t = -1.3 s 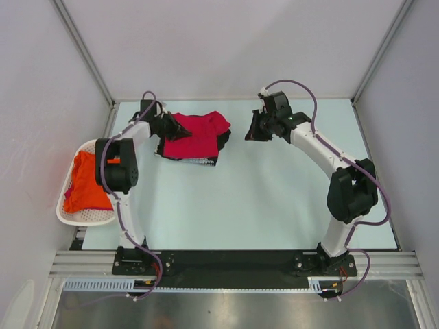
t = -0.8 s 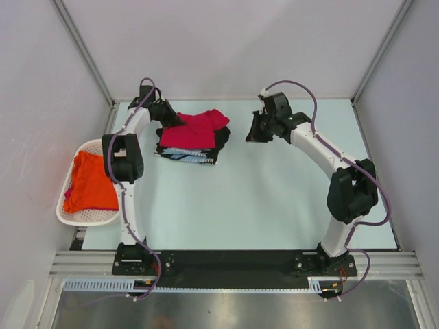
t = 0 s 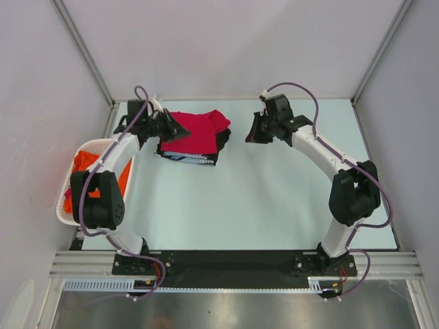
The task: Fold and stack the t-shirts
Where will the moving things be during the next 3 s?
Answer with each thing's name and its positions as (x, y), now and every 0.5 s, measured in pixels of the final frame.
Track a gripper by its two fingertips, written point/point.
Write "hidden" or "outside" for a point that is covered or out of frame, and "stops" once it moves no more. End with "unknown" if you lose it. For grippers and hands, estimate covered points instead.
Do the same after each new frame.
folded red t-shirt: (194, 133) (194, 133) (194, 133) (194, 133) (194, 133) (194, 128) (187, 113)
stack of black printed t-shirts: (191, 144) (191, 144) (191, 144) (191, 144) (191, 144) (192, 139) (186, 124)
robot's left gripper: (191, 133)/(191, 133) (183, 171)/(183, 171) (183, 178)/(183, 178) (196, 168)/(196, 168) (199, 167)/(199, 167) (201, 160)/(201, 160) (196, 144)/(196, 144)
robot's right gripper: (247, 140)/(247, 140) (250, 142)/(250, 142) (252, 141)/(252, 141) (256, 139)/(256, 139) (260, 138)/(260, 138) (264, 138)/(264, 138) (272, 140)/(272, 140)

